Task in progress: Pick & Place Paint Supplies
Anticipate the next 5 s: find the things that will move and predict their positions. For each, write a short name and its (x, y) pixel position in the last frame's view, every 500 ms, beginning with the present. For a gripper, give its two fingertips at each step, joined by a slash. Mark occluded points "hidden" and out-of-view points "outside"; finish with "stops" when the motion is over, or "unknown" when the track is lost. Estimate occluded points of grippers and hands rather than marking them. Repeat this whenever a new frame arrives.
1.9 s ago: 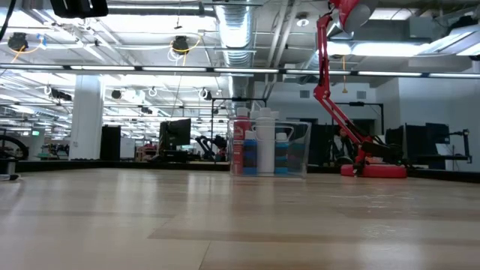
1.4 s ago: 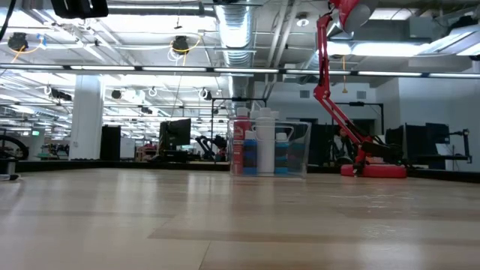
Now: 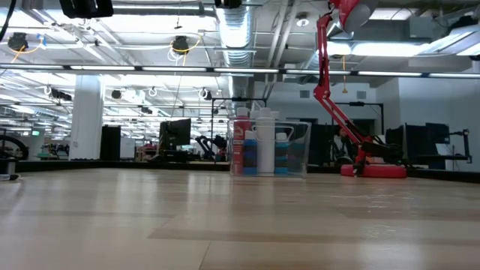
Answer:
green paint bottle: hidden hidden hidden (240, 18) (262, 56) (256, 85) (245, 104) (245, 119) (245, 130) (243, 145) (243, 144)
robot's right gripper: outside outside outside (249, 6)/(258, 17) (258, 45)/(267, 49) (250, 79)/(259, 80) (233, 99)/(242, 100) (236, 115)/(246, 116) (239, 118)/(250, 119) (234, 136)/(246, 137) (235, 135)/(247, 136)

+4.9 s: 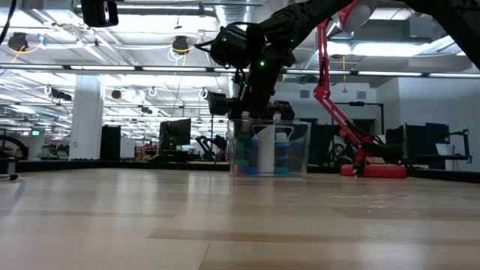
robot's right gripper: (236, 136)/(247, 137) (234, 135)/(247, 136) (232, 134)/(249, 136) (232, 136)/(249, 138) (234, 142)/(254, 143) (235, 130)/(256, 132) (217, 106)/(237, 111) (239, 118)/(256, 121) (250, 133)/(258, 134) (244, 147)/(256, 149) (237, 148)/(248, 151)

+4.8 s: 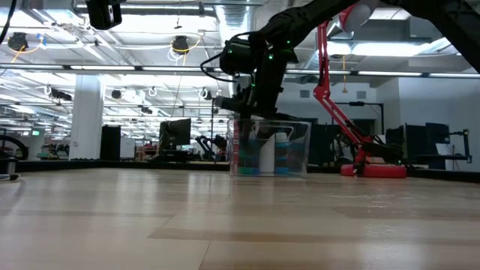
robot's left gripper: outside outside outside outside outside outside outside outside outside (20, 7)/(27, 2) (8, 106)/(8, 106)
robot's right gripper: (242, 151)/(253, 153) (239, 149)/(250, 151) (237, 153)/(248, 156) (239, 163)/(250, 165) (238, 143)/(249, 145) (221, 104)/(231, 108) (197, 36)/(205, 45) outside outside outside outside

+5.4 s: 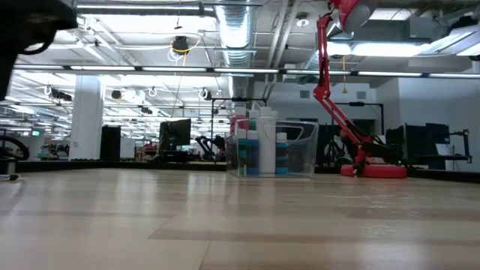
black-handled paintbrush: (5, 178) (5, 178) (5, 178) (3, 178) (4, 178) (8, 178) (15, 182) (28, 176) (44, 140) (59, 75) (74, 36)
robot's left gripper: outside outside/(12, 159) outside outside outside (9, 186)/(10, 186) (39, 192)/(39, 191) (68, 184)/(68, 184) (116, 134)/(117, 132) (130, 72)/(130, 70) (149, 29)/(149, 27)
robot's right gripper: outside outside outside outside outside outside outside/(217, 24) outside/(184, 26) (175, 23)/(182, 51) (177, 15)/(184, 46) outside/(174, 32)

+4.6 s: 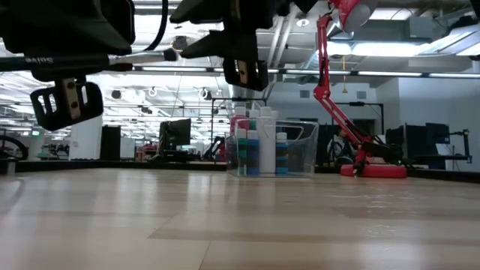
black-handled paintbrush: (61, 62) (77, 30) (90, 13) (93, 9) (122, 21) (152, 33) (199, 23) hidden hidden hidden hidden
robot's left gripper: (130, 60)/(130, 58) (149, 28)/(149, 26) (167, 14)/(167, 12) (169, 12)/(169, 10) (169, 12)/(169, 7) (175, 10)/outside (175, 9)/outside (176, 25)/outside stops
robot's right gripper: (176, 16)/(185, 47) outside/(175, 30) outside/(174, 13) outside/(173, 8) outside (182, 5)/(182, 6) outside outside outside outside outside

